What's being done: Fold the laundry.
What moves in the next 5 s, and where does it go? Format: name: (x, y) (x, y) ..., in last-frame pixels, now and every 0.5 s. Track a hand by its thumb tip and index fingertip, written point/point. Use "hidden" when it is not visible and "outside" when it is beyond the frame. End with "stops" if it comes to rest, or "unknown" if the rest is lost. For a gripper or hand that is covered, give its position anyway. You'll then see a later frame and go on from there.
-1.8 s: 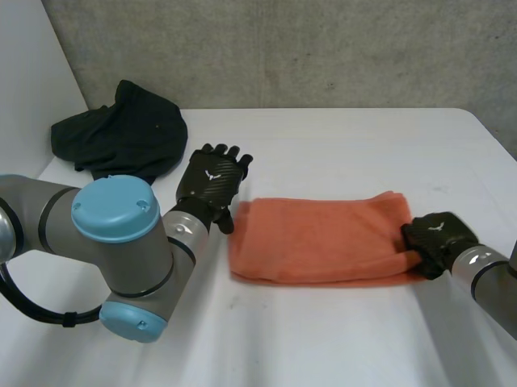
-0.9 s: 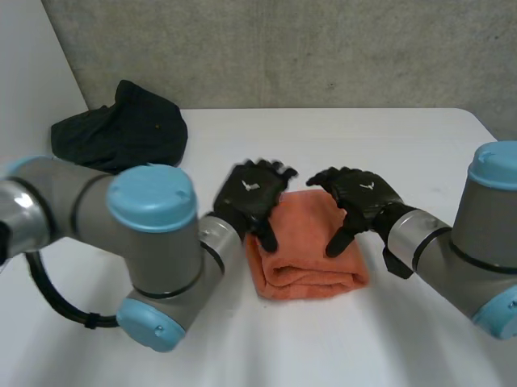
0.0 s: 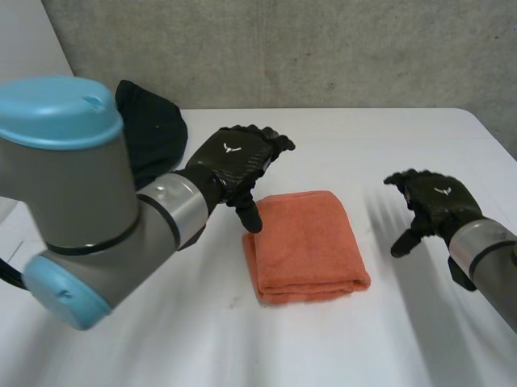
orange towel: (305, 247) (301, 246) (305, 236) (349, 196) (405, 187) (461, 178) (495, 173) stops
dark shorts: (123, 137) (123, 137) (123, 137) (123, 137) (123, 137) (123, 137) (123, 137) (124, 136) (125, 135) (169, 184) (253, 282)
left robot hand: (254, 229)/(292, 146) (256, 237)/(297, 153) (258, 243)/(302, 160) (257, 245)/(299, 163) (251, 236)/(290, 154) (246, 226)/(280, 145) (229, 210)/(257, 136) (196, 183)/(215, 127) (163, 155)/(172, 118) (166, 178)/(182, 139) (194, 256)/(226, 188)
right robot hand: (396, 252)/(386, 181) (356, 267)/(349, 205) (334, 259)/(328, 209) (371, 177)/(362, 150) outside outside outside outside outside (404, 244)/(372, 170) (377, 223)/(343, 157)

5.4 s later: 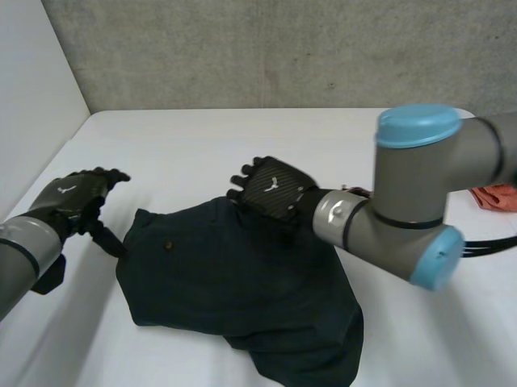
dark shorts: (246, 281) (242, 267) (214, 202) (301, 266) (301, 270) (301, 262) (268, 191) (243, 94) (245, 143) (247, 192) (247, 220)
left robot hand: (121, 253)/(128, 178) (135, 237)/(148, 177) (164, 53)/(173, 28) (343, 318)/(403, 236) (242, 236)/(288, 164) (271, 237)/(293, 196) (225, 119)/(234, 91) (176, 65)/(179, 33) (197, 128)/(206, 100) (219, 191)/(233, 166) (225, 227)/(244, 200)
right robot hand: (271, 235)/(229, 194) (303, 224)/(273, 177) (405, 216)/(376, 148) (439, 203)/(418, 132) (414, 291)/(373, 219) (420, 318)/(377, 249) (368, 183)/(353, 151) (362, 82)/(349, 42) (357, 149)/(339, 111) (351, 216)/(329, 180) (348, 255)/(323, 218)

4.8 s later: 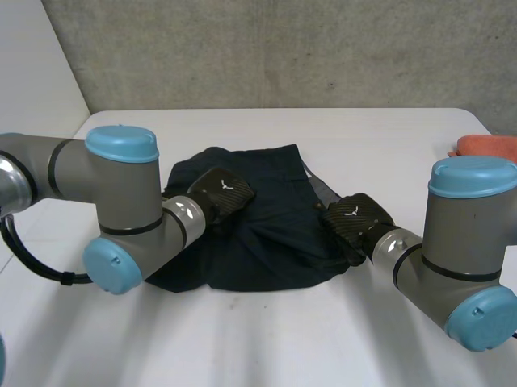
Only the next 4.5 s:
dark shorts: (249, 222) (243, 215) (235, 209) (229, 202) (241, 196) (265, 172) (249, 91) (267, 213) (267, 224) (267, 225)
left robot hand: (232, 228)/(250, 206) (213, 209)/(233, 180) (197, 183)/(216, 151) (182, 175)/(199, 141) (171, 161)/(184, 130) (167, 124)/(176, 98) (134, 74)/(139, 51) (178, 278)/(189, 247) (170, 289)/(167, 230) (178, 288)/(189, 252)
right robot hand: (347, 256)/(323, 222) (363, 249)/(335, 201) (370, 256)/(345, 191) (361, 223)/(345, 171) (375, 147)/(361, 119) (373, 127)/(359, 104) (382, 68)/(370, 45) (375, 253)/(355, 222) (382, 267)/(362, 232) (383, 268)/(361, 233)

